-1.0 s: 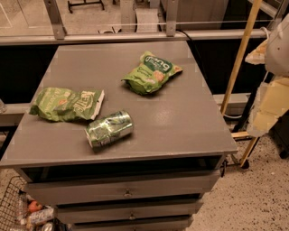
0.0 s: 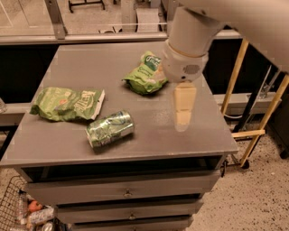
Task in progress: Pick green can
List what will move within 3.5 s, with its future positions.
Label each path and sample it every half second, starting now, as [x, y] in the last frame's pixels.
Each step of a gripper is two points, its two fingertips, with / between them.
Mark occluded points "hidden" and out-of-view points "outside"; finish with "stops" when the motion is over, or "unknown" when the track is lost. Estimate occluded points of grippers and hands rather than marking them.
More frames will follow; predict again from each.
green can: [110, 129] [110, 130] [110, 130] [110, 130] [110, 129] [108, 127] [107, 124] [106, 111]
robot gripper: [181, 130]/[160, 77] [157, 128]/[127, 81] [147, 132]/[113, 88] [143, 141]/[110, 96] [141, 147]/[112, 104] [139, 147]/[118, 110] [132, 137]/[122, 112] [131, 124]/[121, 99]

